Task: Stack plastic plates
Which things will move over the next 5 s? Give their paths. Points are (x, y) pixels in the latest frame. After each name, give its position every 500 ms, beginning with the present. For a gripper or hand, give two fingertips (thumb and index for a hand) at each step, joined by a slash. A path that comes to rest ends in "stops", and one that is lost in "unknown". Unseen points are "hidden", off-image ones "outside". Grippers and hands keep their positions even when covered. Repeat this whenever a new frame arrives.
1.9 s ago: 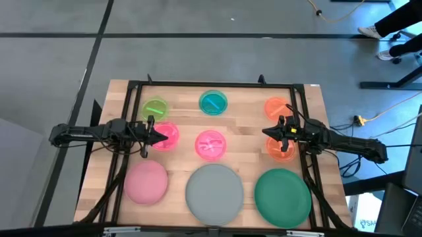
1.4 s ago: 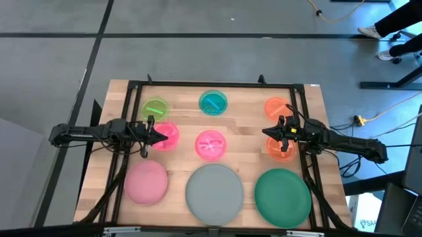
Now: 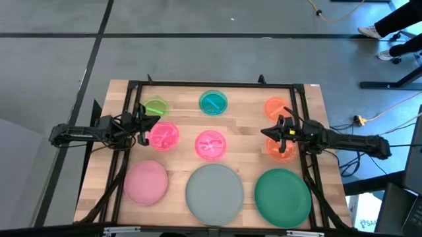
large green plate: (282, 198) (282, 198) (282, 198) (282, 198) (282, 198) (282, 198) (266, 199) (249, 199) (236, 196) (223, 193) (213, 191)
robot's right gripper: (260, 132)/(260, 132) (257, 148)/(257, 148) (261, 159)/(261, 154) (267, 169)/(267, 161) (267, 175)/(267, 168) (268, 174)/(267, 172) (268, 175)/(267, 175) (251, 170)/(251, 170) (234, 154)/(234, 154) (222, 163)/(222, 163) (219, 164)/(219, 163)

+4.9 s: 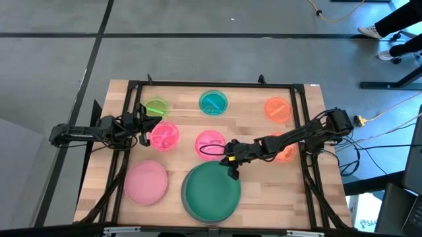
medium opaque pink plate: (146, 182) (146, 182) (146, 182) (146, 182) (146, 182) (146, 183) (146, 183) (150, 179) (155, 174) (165, 172) (177, 172)
robot's left gripper: (162, 118)/(162, 118) (162, 117)/(162, 117) (173, 124)/(173, 125) (178, 138)/(179, 143) (172, 174)/(172, 179) (162, 190)/(164, 195) (163, 191)/(165, 195) (164, 189)/(166, 194) (163, 193)/(163, 194) (162, 188)/(162, 188) (173, 188)/(173, 188)
robot's right gripper: (220, 164)/(220, 163) (220, 165)/(220, 159) (233, 164)/(233, 157) (233, 165)/(233, 157) (227, 165)/(227, 158) (228, 164)/(227, 156) stops

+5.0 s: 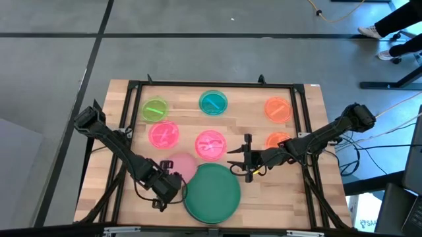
medium opaque pink plate: (177, 172) (190, 176) (202, 181) (210, 185) (213, 190) stops
translucent orange plate: (281, 147) (281, 147) (281, 147) (281, 147) (281, 147) (281, 147) (281, 147) (281, 146) (281, 146) (275, 144) (267, 142)
robot's left gripper: (173, 188)/(173, 188) (189, 193)/(189, 194) (196, 200)/(196, 200) (196, 200)/(195, 201) (197, 196)/(195, 200) (193, 168)/(193, 173) (191, 157)/(192, 162) (193, 151)/(194, 155) stops
robot's right gripper: (227, 161)/(227, 153) (227, 158)/(228, 150) (231, 160)/(232, 152) (232, 160)/(232, 152) (232, 160)/(232, 152) (234, 160)/(234, 153) (251, 157)/(253, 151) (266, 156)/(269, 151) (267, 155)/(270, 150) (269, 152)/(269, 151) (261, 153)/(261, 153)

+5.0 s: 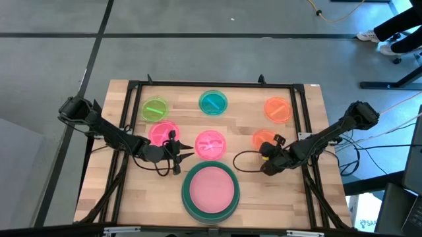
translucent orange plate: (267, 142) (236, 153) (215, 173) (212, 182) (214, 184) (212, 188) stops
robot's right gripper: (261, 153)/(261, 153) (240, 165)/(240, 165) (224, 185)/(224, 185) (221, 194)/(221, 194) (222, 197)/(220, 192) (226, 190)/(224, 183) (238, 163)/(238, 156) (255, 133)/(258, 127) (265, 122)/(269, 117) (269, 118)/(271, 116) (267, 118)/(267, 118)

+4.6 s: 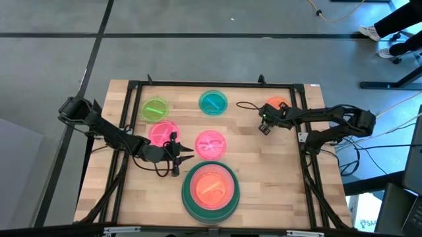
translucent orange plate: (278, 109) (272, 110) (248, 126) (229, 150) (215, 178) (214, 183) (212, 188) stops
passerby's hand: outside outside (54, 93)/(57, 99) (96, 79)/(94, 85) (144, 59)/(139, 65) (198, 31)/(194, 36) (242, 26)/(238, 32) (320, 13)/(315, 17) outside outside outside
robot's left gripper: (194, 151)/(194, 156) (194, 151)/(194, 156) (194, 151)/(194, 156) (194, 151)/(194, 156) (194, 151)/(194, 155) (194, 151)/(195, 155) (194, 151)/(195, 155) (194, 151)/(194, 155) (193, 154)/(194, 158) (172, 151)/(173, 155) (169, 144)/(170, 148)
robot's right gripper: (269, 118)/(270, 116) (265, 120)/(265, 120) (247, 139)/(247, 139) (235, 162)/(235, 162) (229, 189)/(229, 189) (225, 194)/(225, 194) (223, 196)/(223, 196) (223, 198)/(222, 194) (227, 195)/(225, 189) (228, 181)/(228, 175) (228, 180)/(227, 174)

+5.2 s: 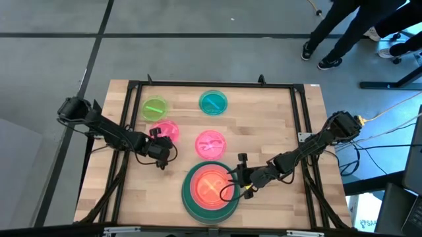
translucent pink plate: (164, 133) (174, 140) (191, 162) (201, 177) (207, 183) (211, 186) stops
passerby's hand: outside outside outside outside outside outside outside (146, 13)/(145, 20) (94, 32)/(93, 39) (37, 71)/(35, 81) (3, 103)/(1, 113)
robot's left gripper: (168, 145)/(169, 148) (176, 151)/(176, 151) (188, 174)/(188, 174) (194, 193)/(194, 194) (200, 194)/(200, 195) (202, 177)/(200, 183) (202, 140)/(203, 144) (196, 138)/(197, 140) (199, 142)/(200, 144) (203, 144)/(205, 146) (202, 143)/(203, 143)
robot's right gripper: (228, 180)/(227, 174) (228, 179)/(227, 173) (228, 179)/(227, 173) (228, 179)/(227, 173) (228, 179)/(227, 173) (228, 179)/(227, 173) (226, 174)/(226, 168) stops

